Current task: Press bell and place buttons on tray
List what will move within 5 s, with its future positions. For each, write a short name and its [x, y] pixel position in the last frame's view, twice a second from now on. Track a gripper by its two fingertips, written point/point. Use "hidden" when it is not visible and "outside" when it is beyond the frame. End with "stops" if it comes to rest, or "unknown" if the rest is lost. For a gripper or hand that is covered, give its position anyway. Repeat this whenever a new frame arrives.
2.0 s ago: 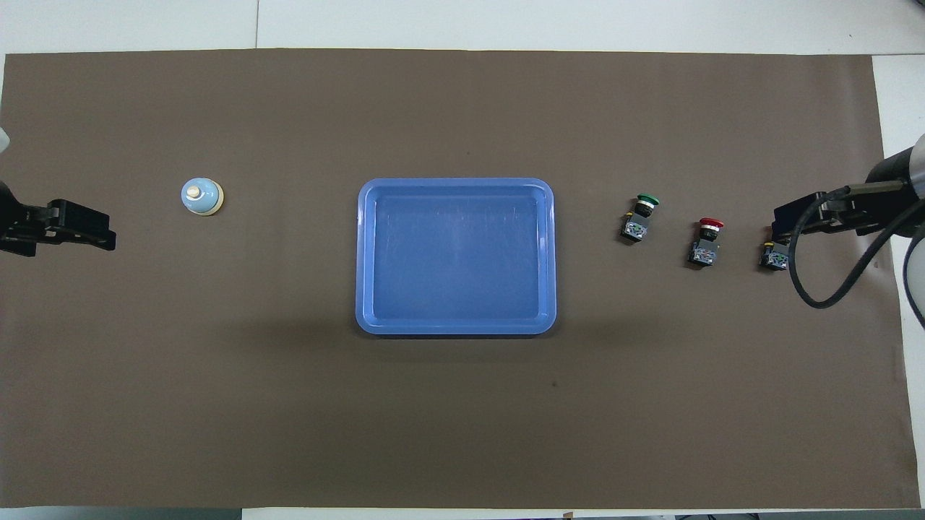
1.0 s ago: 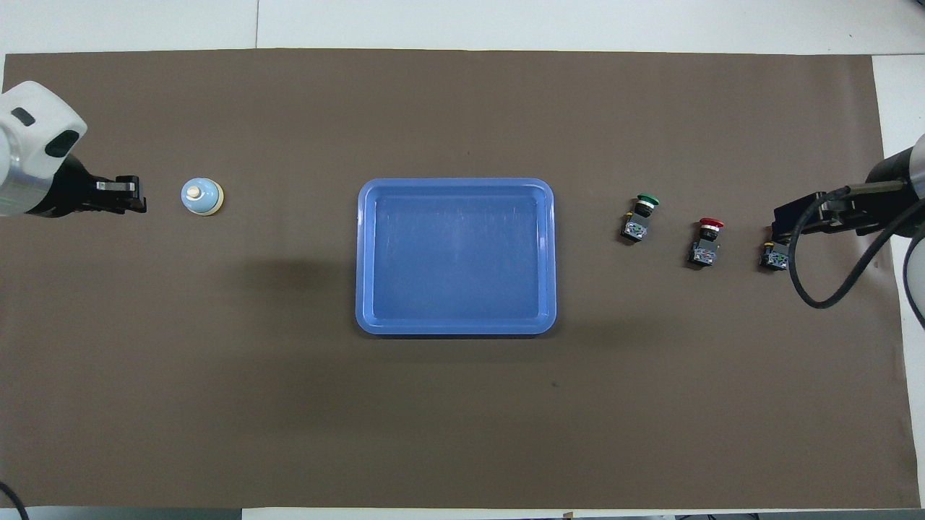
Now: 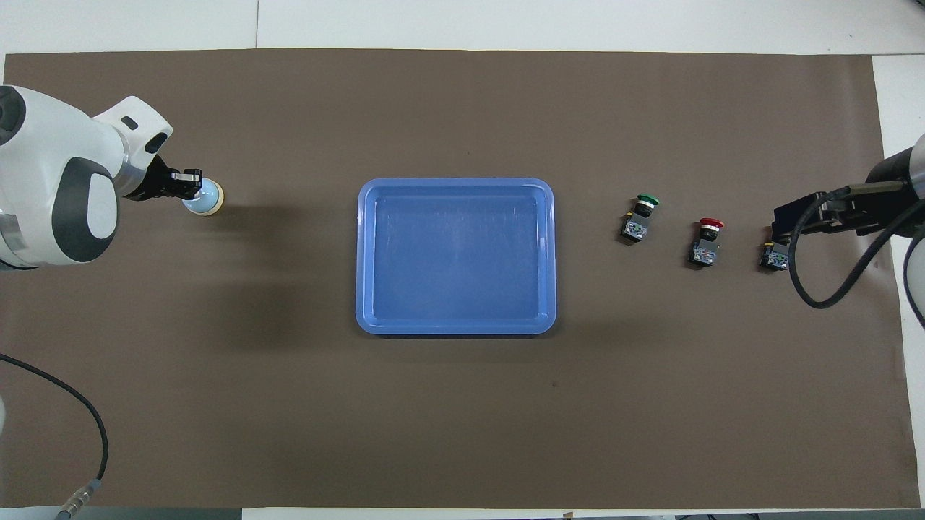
robot's left gripper: [189, 191]/[189, 191] [194, 190]/[193, 190] [181, 187]/[181, 187] [130, 189]/[85, 192] [105, 229]/[27, 235] [110, 245]/[33, 251] stops
robot's right gripper: [857, 225]/[780, 230] [857, 225]/[780, 230] [857, 225]/[780, 230] [858, 225]/[780, 230] [864, 226]/[785, 230] [866, 226]/[787, 230] [862, 223]/[783, 228] [810, 216]/[736, 213] [713, 217]/[653, 206] [688, 229]/[634, 217] [669, 225]/[619, 215]

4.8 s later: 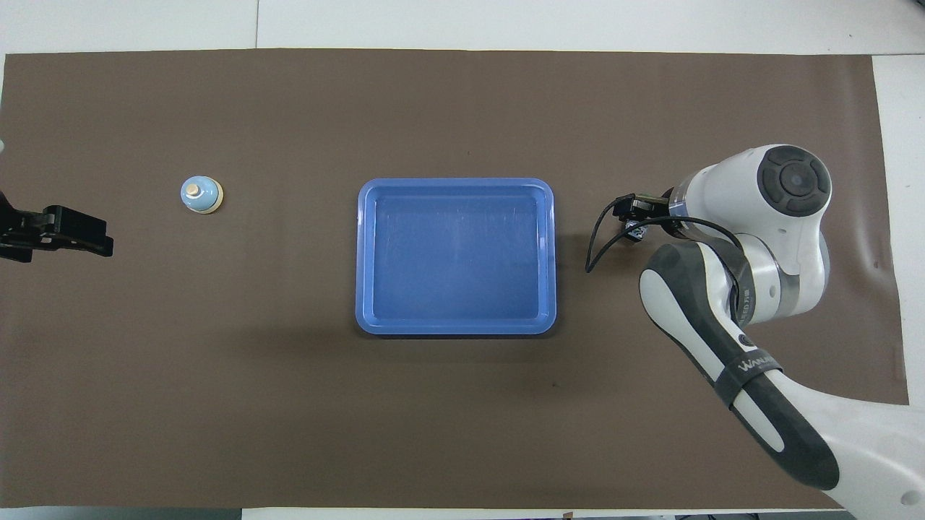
green push button: [640, 218] [640, 218] [640, 218] [640, 212] [618, 194] [538, 218] hidden hidden hidden [513, 253] [513, 253]
robot's right gripper: [676, 226]/[625, 214] [663, 224]/[614, 214] [658, 223]/[615, 214] [644, 221]/[624, 216] [632, 194]/[609, 190] [545, 221]/[521, 221] [526, 243]/[504, 244] [522, 253]/[501, 254] [534, 249]/[484, 248] [627, 209]/[570, 195] [746, 209]/[690, 193]

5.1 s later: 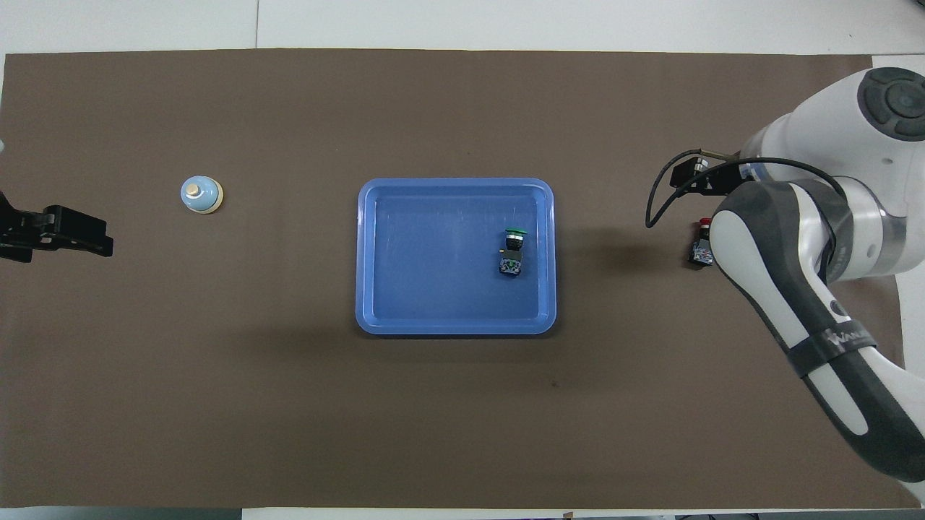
red push button: [707, 243] [707, 243] [707, 243] [703, 237] [687, 216] [639, 201] hidden hidden hidden hidden [461, 240]
robot's right gripper: [752, 212]/[696, 196] [741, 243]/[690, 229] [740, 259]/[691, 247] [725, 260]/[696, 253] [718, 249]/[696, 245] [659, 213]/[634, 210] [532, 233]/[506, 232] [467, 240]/[444, 240] [476, 252]/[454, 252] [485, 251]/[439, 244] [546, 204]/[490, 187]

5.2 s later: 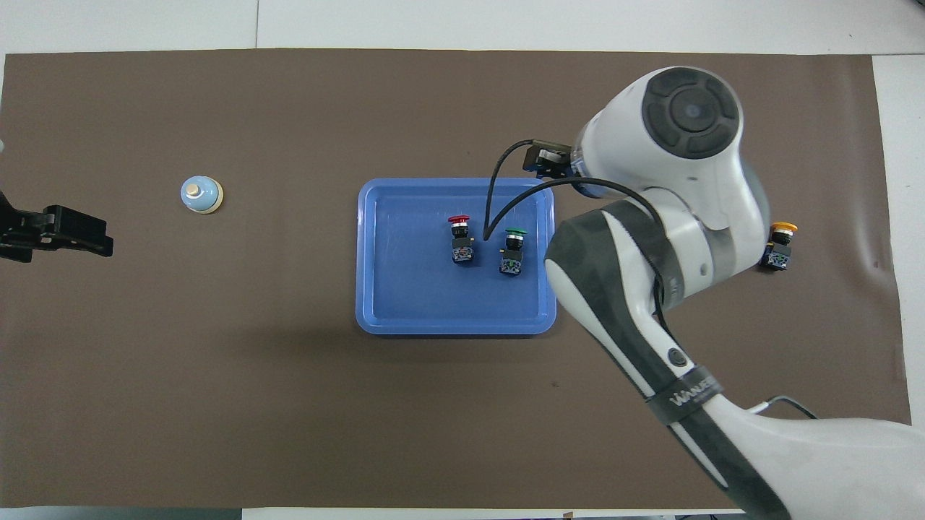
yellow push button: [778, 247] [778, 247] [778, 247] [778, 247] [778, 247] [776, 246] [754, 226] [663, 198] [536, 212] hidden hidden
robot's right gripper: [602, 188]/[543, 172] [753, 177]/[692, 162] [823, 214]/[768, 197] [812, 245]/[761, 230] [806, 255]/[756, 240] [784, 252]/[762, 246] [766, 233]/[744, 228] [669, 203]/[644, 196] [536, 229]/[510, 224] [443, 254]/[419, 249] [423, 258]/[402, 256]

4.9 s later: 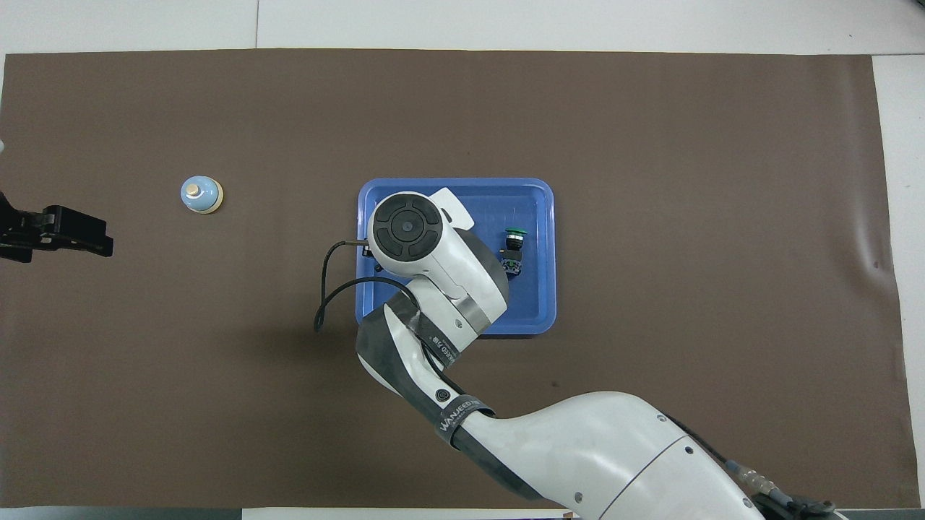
robot's left gripper: [105, 246]/[28, 253] [105, 246]/[28, 253] [105, 246]/[28, 253] [105, 246]/[28, 253] [105, 246]/[28, 253] [105, 246]/[28, 253] [105, 246]/[28, 253] [105, 246]/[28, 253] [103, 249]/[26, 256] [102, 249]/[25, 256] [118, 236]/[78, 240]
robot's right gripper: [422, 258]/[400, 255] [428, 257]/[405, 254] [444, 255]/[394, 245] [508, 210]/[454, 191] [658, 171]/[593, 162] [787, 162]/[716, 167] [872, 202]/[789, 209] [875, 220]/[794, 225] [882, 220]/[801, 224] stops

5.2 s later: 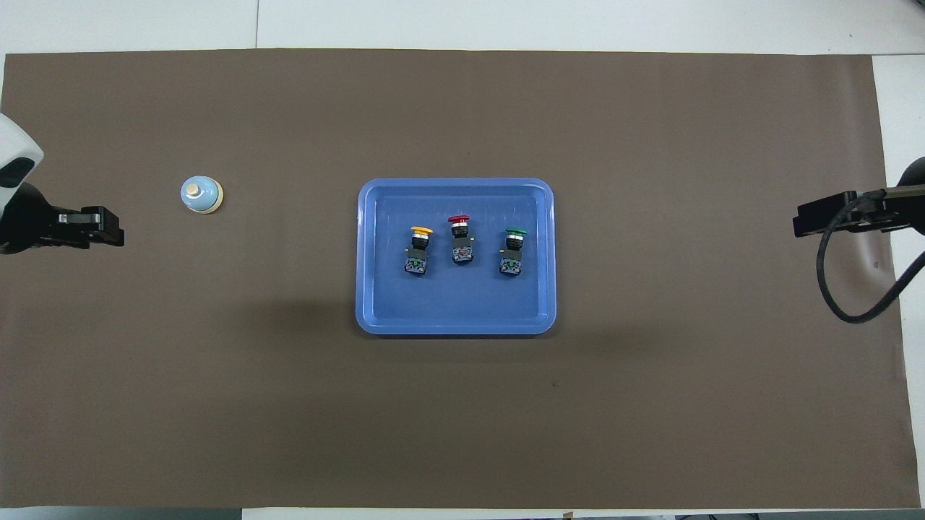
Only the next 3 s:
robot's left gripper: [123, 236]/[107, 237] [163, 204]/[163, 204] [178, 181]/[177, 181] [187, 184]/[187, 184] [189, 184]/[189, 184] [130, 189]/[125, 190] [87, 236]/[19, 244]

